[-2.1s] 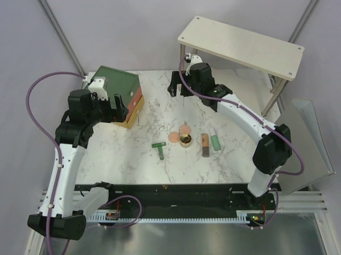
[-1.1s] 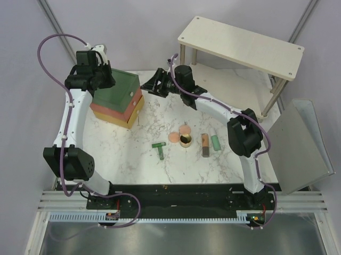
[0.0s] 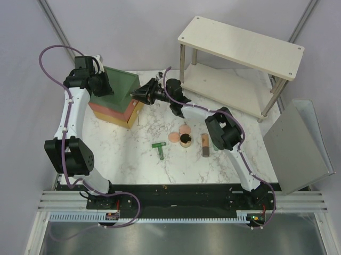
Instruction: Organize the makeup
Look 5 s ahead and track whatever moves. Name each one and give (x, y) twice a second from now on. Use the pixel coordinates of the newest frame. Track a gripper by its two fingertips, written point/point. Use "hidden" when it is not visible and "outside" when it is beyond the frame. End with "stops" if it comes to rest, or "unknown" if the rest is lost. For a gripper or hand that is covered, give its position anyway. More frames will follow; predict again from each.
green drawer: (120, 91) (120, 91) (120, 91) (126, 93) (138, 97) (141, 98) stops
robot's right gripper: (131, 94)/(133, 98) (131, 94)/(132, 98) (131, 94)/(132, 96) (140, 96)/(140, 97) (153, 100)/(154, 102) (155, 101)/(160, 107) (171, 107)/(183, 110) (201, 131)/(217, 131) (214, 138)/(223, 138) (214, 141)/(219, 141) (214, 133)/(218, 133)

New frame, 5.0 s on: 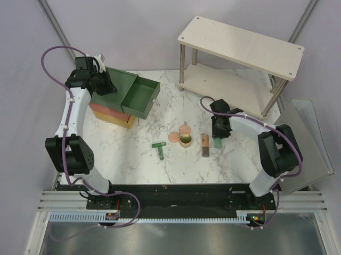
mint green bottle with white cap: (217, 137) (197, 100) (159, 90) (140, 89) (136, 97) (143, 99) (149, 100) stops
peach foundation tube with gray cap: (205, 145) (205, 145) (205, 145) (205, 145) (205, 145) (205, 145) (205, 145) (205, 145) (200, 135) (181, 99) (143, 84)
robot's right gripper: (215, 137)/(219, 137) (194, 97)/(199, 98) (154, 89)/(157, 89) (136, 90)/(139, 91) (132, 91)/(141, 92) (160, 81)/(171, 81) (198, 136)/(209, 136) (202, 143)/(207, 143) (199, 133)/(203, 133) (177, 94)/(181, 95) (140, 80)/(144, 81)

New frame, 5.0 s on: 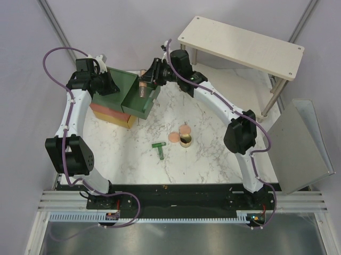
green drawer: (141, 98) (141, 98) (141, 98) (141, 98) (140, 97) (134, 96) (123, 92) (120, 91) stops
peach foundation tube with gray cap: (143, 83) (136, 99) (133, 101) (143, 101) (142, 101) (137, 99) hidden hidden hidden hidden hidden
robot's right gripper: (140, 80)/(144, 81) (135, 88)/(143, 90) (154, 76)/(154, 76) (166, 98)/(166, 98) (158, 103)/(158, 103) (147, 95)/(147, 95) (135, 92)/(135, 92) (133, 92)/(133, 92) (135, 100)/(138, 103) (136, 98)/(138, 103) (138, 104)/(139, 110)

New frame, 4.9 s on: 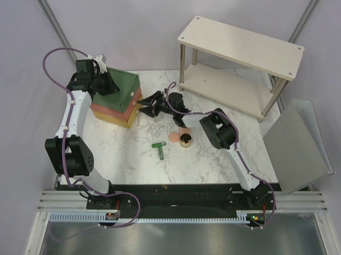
orange-red drawer: (123, 100) (123, 100) (123, 100) (123, 100) (124, 101) (135, 104) (142, 107) stops
robot's right gripper: (137, 103)/(139, 110) (137, 103)/(138, 109) (134, 102)/(135, 107) (133, 103)/(134, 106) (134, 105)/(134, 105) (147, 107)/(147, 107) (156, 109)/(156, 110) (160, 111)/(166, 117) (160, 141)/(171, 139) (160, 160)/(170, 155) (164, 155)/(164, 155)

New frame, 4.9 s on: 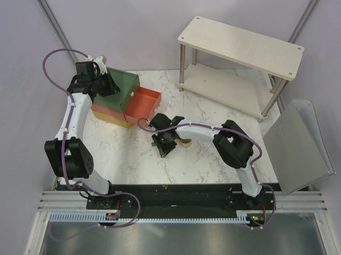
small green lip balm tube: (161, 151) hidden (155, 101) (148, 110) hidden hidden hidden hidden hidden hidden hidden
small green lip balm tube: (158, 143) (157, 137) (156, 133) (156, 133) (156, 133) (156, 133) (156, 133) (156, 133) (155, 134) (155, 134) hidden
robot's right gripper: (162, 156)/(165, 154) (173, 158)/(173, 158) (165, 125)/(165, 125) (146, 109)/(146, 109) (143, 112)/(156, 106) (159, 133)/(169, 122) (154, 135)/(163, 126) (152, 134)/(161, 127) (155, 139)/(163, 132) (154, 139)/(163, 132) (151, 144)/(158, 137)

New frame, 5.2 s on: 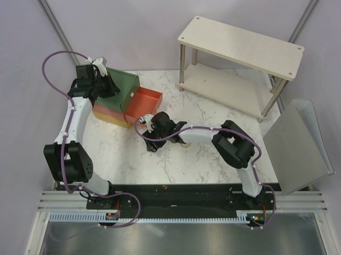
small green lip balm tube: hidden (138, 144) hidden hidden hidden (126, 139) (133, 109) (140, 108) (136, 114) (136, 114) (141, 111)
robot's left gripper: (119, 92)/(119, 91) (119, 92)/(119, 91) (109, 98)/(116, 97) (108, 100)/(115, 98) (108, 99)/(116, 98) (109, 99)/(117, 97) (109, 99)/(117, 97) (110, 98)/(118, 97) (115, 93)/(115, 93) stops
robot's right gripper: (148, 149)/(154, 143) (148, 148)/(155, 141) (141, 153)/(149, 143) (127, 153)/(135, 143) (124, 155)/(128, 149) (135, 154)/(135, 154) (135, 115)/(135, 115) (141, 106)/(144, 104) (148, 96)/(149, 96) (169, 104)/(169, 104) (158, 111)/(158, 111)

